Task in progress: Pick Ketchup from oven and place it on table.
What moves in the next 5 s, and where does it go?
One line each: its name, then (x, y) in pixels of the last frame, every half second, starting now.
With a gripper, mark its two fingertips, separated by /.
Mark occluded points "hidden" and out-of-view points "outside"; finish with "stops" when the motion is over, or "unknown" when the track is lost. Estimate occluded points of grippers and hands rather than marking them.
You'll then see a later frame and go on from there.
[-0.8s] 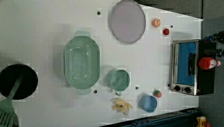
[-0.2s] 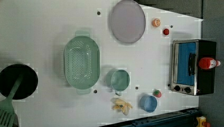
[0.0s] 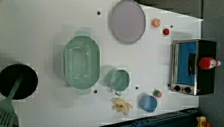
red ketchup bottle: (209, 63) (209, 63) (209, 63) (209, 63) (209, 62) (212, 61) hidden hidden (210, 43) (171, 55) (157, 61)
black robot gripper: outside outside outside (213, 54)/(213, 71) (208, 56)/(210, 69) (211, 55)/(212, 67) outside outside (202, 40)/(215, 48) (162, 56)/(175, 65) (149, 60)/(159, 70)

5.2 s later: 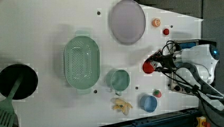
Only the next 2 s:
red ketchup bottle: (152, 63) (148, 67) (147, 71) (149, 73) (148, 73)
black robot gripper: (144, 61)/(153, 71) (142, 61)/(151, 71) (148, 54)/(157, 66) (176, 46)/(185, 61) (205, 45)/(214, 63)

